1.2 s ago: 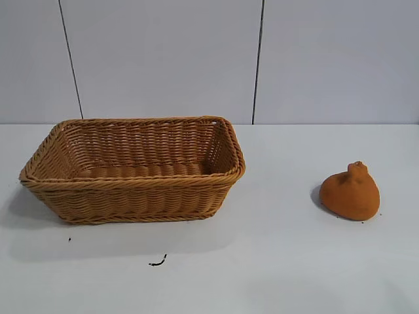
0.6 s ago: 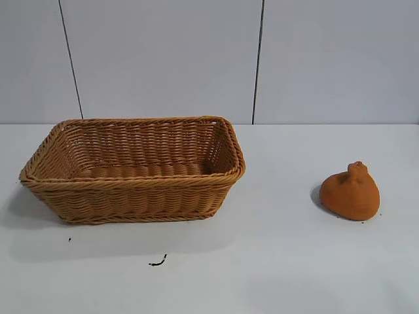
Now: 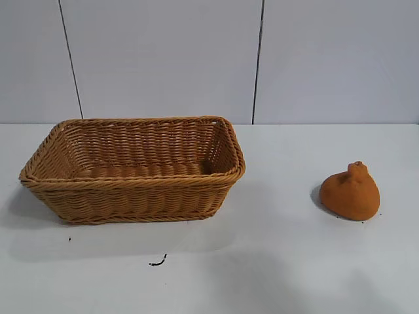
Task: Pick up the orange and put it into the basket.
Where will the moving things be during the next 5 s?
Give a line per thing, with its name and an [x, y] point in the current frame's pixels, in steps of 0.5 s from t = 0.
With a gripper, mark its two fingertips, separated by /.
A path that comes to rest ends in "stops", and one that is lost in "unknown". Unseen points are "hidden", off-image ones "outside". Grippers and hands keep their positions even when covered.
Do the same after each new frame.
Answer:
orange plush fruit: [350, 193] [350, 193] [350, 193] [350, 193] [352, 188] [350, 102] [308, 73] [230, 109] [163, 148] [165, 169] [165, 173]
black robot gripper: outside outside outside [325, 193]/[390, 195] [344, 189]/[366, 182] [345, 101]/[365, 92] [303, 73]/[323, 63] [226, 109]/[244, 99] [158, 148]/[174, 139] [147, 131]/[188, 124] [186, 83]/[246, 79]

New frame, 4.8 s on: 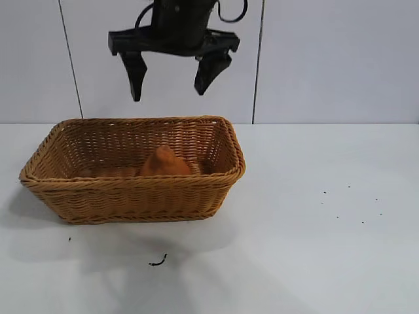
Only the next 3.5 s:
black robot gripper: [137, 101]/[200, 94] [240, 66]/[297, 64] [332, 60]/[390, 65] [337, 64]/[398, 69] outside outside outside outside

